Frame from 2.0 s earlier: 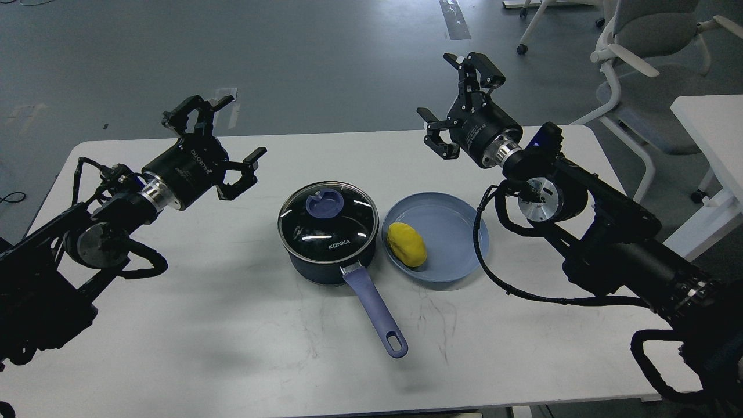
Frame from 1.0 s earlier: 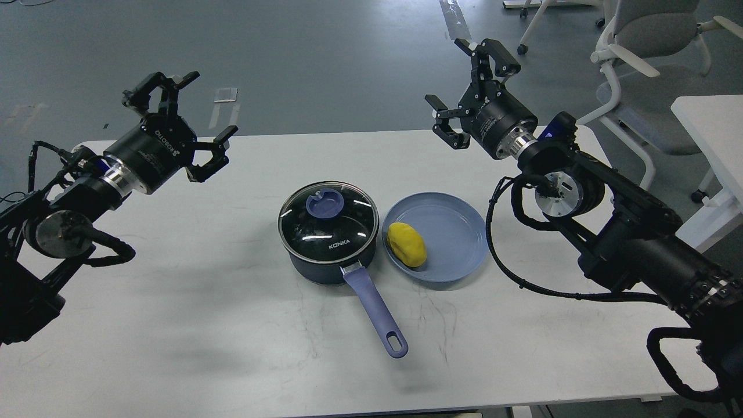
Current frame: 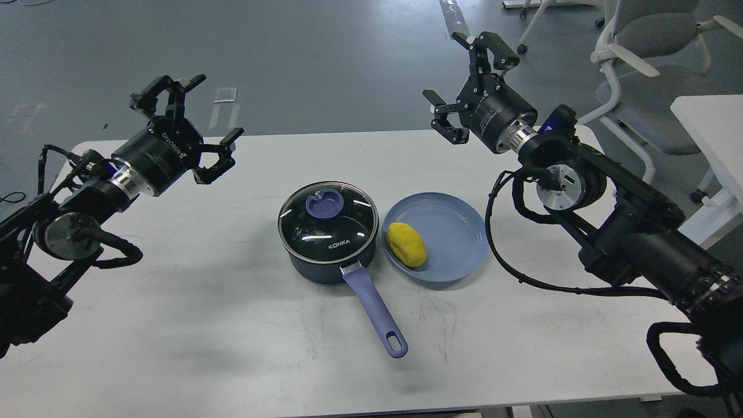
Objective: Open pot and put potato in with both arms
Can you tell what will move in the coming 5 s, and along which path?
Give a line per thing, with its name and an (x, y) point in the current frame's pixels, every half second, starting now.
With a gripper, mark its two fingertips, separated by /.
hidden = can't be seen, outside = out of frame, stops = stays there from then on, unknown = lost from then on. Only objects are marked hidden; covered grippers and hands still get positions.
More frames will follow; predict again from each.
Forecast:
glass pot lid with blue knob: (329, 221) (329, 221) (329, 221) (329, 221) (329, 221) (329, 221) (325, 217) (307, 195) (281, 165) (199, 215) (199, 264)
robot's left gripper: (192, 76)/(229, 123) (214, 30)/(217, 73) (336, 164)/(303, 134) (361, 214)/(334, 176) (349, 216)/(321, 181) (338, 216)/(318, 191) (334, 217)/(323, 203) (282, 144)/(272, 133) (265, 155)/(255, 145) (179, 208)/(167, 201) (202, 254)/(190, 248)
robot's right gripper: (457, 37)/(429, 89) (472, 42)/(444, 93) (528, 59)/(499, 107) (545, 54)/(514, 102) (550, 50)/(519, 98) (558, 48)/(526, 96) (559, 51)/(528, 99) (552, 58)/(521, 105) stops

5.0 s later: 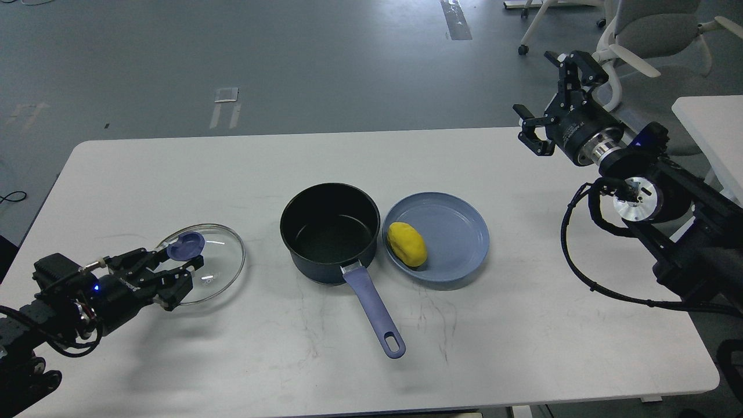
robot's left gripper: (202, 254)/(190, 248) (213, 257)/(185, 244) (214, 235)/(179, 225) (177, 137)/(147, 145) (101, 46)/(120, 94) (142, 17)/(176, 77) (192, 26)/(232, 81) (200, 48)/(238, 101) (181, 50)/(221, 104) (164, 42)/(206, 98) (160, 39)/(204, 96)
robot's right gripper: (551, 57)/(521, 105) (553, 58)/(523, 106) (554, 58)/(523, 106) (550, 59)/(520, 107) (549, 61)/(519, 109) (535, 60)/(510, 109) (484, 64)/(483, 110) (453, 179)/(486, 169) (425, 234)/(452, 220) (406, 240)/(433, 227) (402, 247)/(419, 238)

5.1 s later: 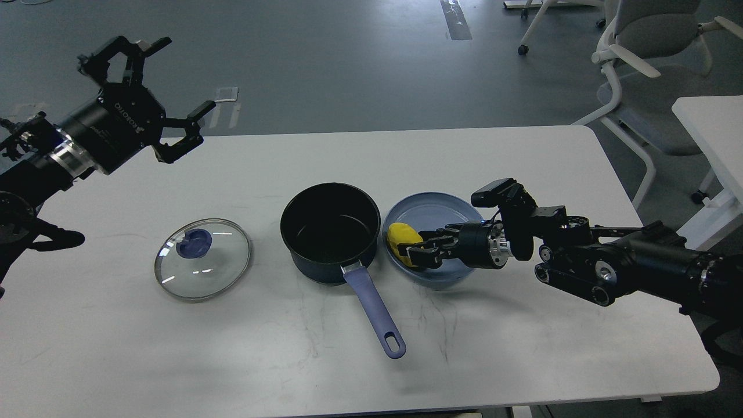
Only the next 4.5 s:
yellow potato: (406, 244) (406, 238) (405, 231) (396, 196) (345, 214) (337, 226) (349, 230) (346, 244) (348, 236) (351, 223)
robot's left gripper: (160, 39)/(204, 96) (161, 41)/(204, 97) (163, 42)/(206, 99) (164, 43)/(207, 99) (156, 37)/(201, 94) (150, 33)/(195, 91) (152, 34)/(198, 91) (183, 44)/(229, 97) (232, 94)/(266, 138) (224, 105)/(257, 148)
robot's right gripper: (403, 250)/(418, 242) (407, 251)/(413, 247) (409, 232)/(412, 230) (392, 193)/(395, 191) (351, 226)/(362, 216) (330, 234)/(357, 208) (324, 142)/(358, 138) (421, 6)/(409, 63) (433, 59)/(420, 109) (419, 76)/(407, 126)

